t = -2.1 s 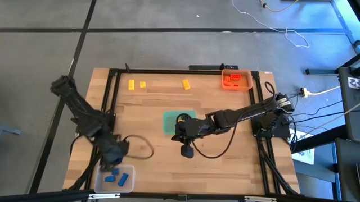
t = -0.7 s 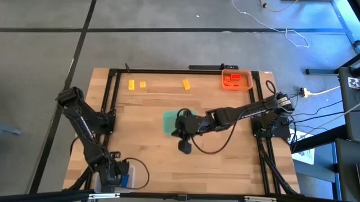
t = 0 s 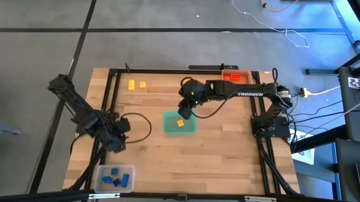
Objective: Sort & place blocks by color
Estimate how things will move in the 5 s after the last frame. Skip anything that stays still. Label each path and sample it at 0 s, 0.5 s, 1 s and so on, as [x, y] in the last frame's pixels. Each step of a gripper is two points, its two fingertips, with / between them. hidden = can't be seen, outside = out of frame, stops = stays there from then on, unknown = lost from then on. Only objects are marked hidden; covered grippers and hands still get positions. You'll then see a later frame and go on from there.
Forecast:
robot's left gripper: [128, 133]/[129, 138] [129, 108]/[131, 114] [129, 98]/[132, 103] stops
robot's right gripper: [178, 106]/[179, 104] [184, 84]/[187, 81] [187, 75]/[190, 73] [186, 77]/[189, 75] [185, 78]/[188, 76] [184, 78]/[188, 76] [184, 77]/[187, 76] [182, 78]/[186, 75] [182, 78]/[189, 72] [183, 84]/[190, 81] [183, 88]/[190, 84]

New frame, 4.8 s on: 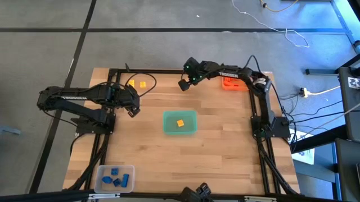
robot's left gripper: [130, 97]/[134, 101] [130, 97]/[134, 101] [130, 97]/[134, 101] [139, 97]/[141, 102] stops
robot's right gripper: [182, 86]/[190, 82] [183, 88]/[191, 84] [182, 88]/[189, 85] [183, 89]/[190, 86] [183, 90]/[190, 87] [183, 89]/[186, 87] [183, 89]/[186, 88] [183, 95]/[188, 93] [186, 94]/[191, 91] [183, 87]/[189, 84] [178, 82]/[184, 81]

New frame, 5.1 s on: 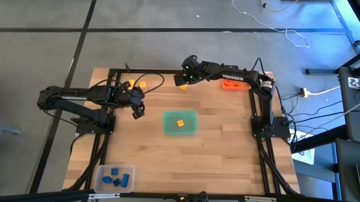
long yellow block: [184, 85] [184, 85] [184, 85] [184, 85] [184, 85] [182, 85] [181, 85] [180, 85] [182, 86] [190, 89] [198, 92]
robot's right gripper: [178, 81]/[184, 80] [177, 80]/[188, 80] [179, 83]/[189, 85] [179, 86]/[189, 88] [178, 83]/[188, 86] [179, 82]/[185, 84] [179, 82]/[184, 84] [179, 82]/[184, 83] [180, 86]/[185, 87] [187, 90]/[192, 91] [200, 95]/[205, 95]

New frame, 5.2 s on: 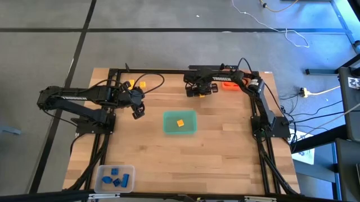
long yellow block: [201, 93] [201, 93] [200, 93] [200, 93] [197, 94] [190, 105] [181, 123] [182, 124] [182, 125] [187, 127] [187, 127]
robot's left gripper: [141, 96]/[144, 102] [141, 96]/[144, 102] [141, 96]/[144, 102] [142, 96]/[144, 101] [142, 96]/[144, 101] [141, 94]/[144, 99] [141, 94]/[144, 100] [141, 94]/[144, 100] [141, 94]/[144, 100] [140, 91]/[143, 96] [140, 82]/[144, 86]
robot's right gripper: [199, 95]/[205, 95] [198, 95]/[204, 94] [198, 94]/[203, 93] [198, 95]/[202, 94] [197, 96]/[201, 93] [186, 109]/[189, 105] [191, 131]/[193, 127] [187, 132]/[189, 128] [187, 130]/[189, 124] [181, 123]/[184, 117] [175, 89]/[179, 82]

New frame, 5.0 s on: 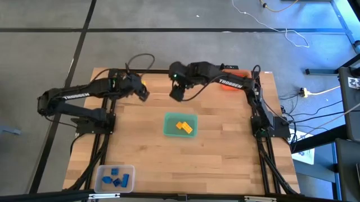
small yellow block: [143, 84] [143, 84] [143, 84] [143, 84] [143, 84] hidden hidden [157, 84] stops
robot's left gripper: [140, 82]/[144, 86] [138, 78]/[143, 79] [141, 83]/[146, 83] [143, 83]/[148, 83] [145, 87]/[149, 87] [150, 91]/[154, 91] [154, 77]/[158, 78] [154, 81]/[158, 82] stops
robot's right gripper: [175, 89]/[179, 82] [181, 77]/[185, 71] [183, 75]/[186, 68] stops

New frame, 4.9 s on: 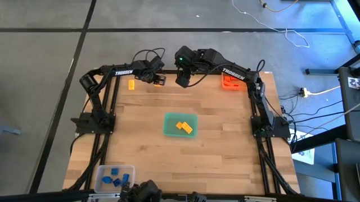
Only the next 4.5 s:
small yellow block: [157, 84] [163, 77] [168, 75] [170, 76] [170, 76] [170, 76] hidden hidden hidden [170, 75]
robot's left gripper: [152, 80]/[156, 81] [153, 83]/[157, 84] [153, 84]/[157, 85] [155, 77]/[159, 79] [156, 73]/[159, 76] [169, 71]/[172, 74] [171, 75]/[174, 77] [171, 73]/[174, 75] [169, 76]/[172, 78] [168, 78]/[171, 79]
robot's right gripper: [181, 74]/[185, 67] [181, 74]/[185, 67] [181, 74]/[184, 67] [183, 76]/[184, 69] [184, 81]/[182, 74] [186, 85]/[185, 79] [187, 80]/[186, 74] stops

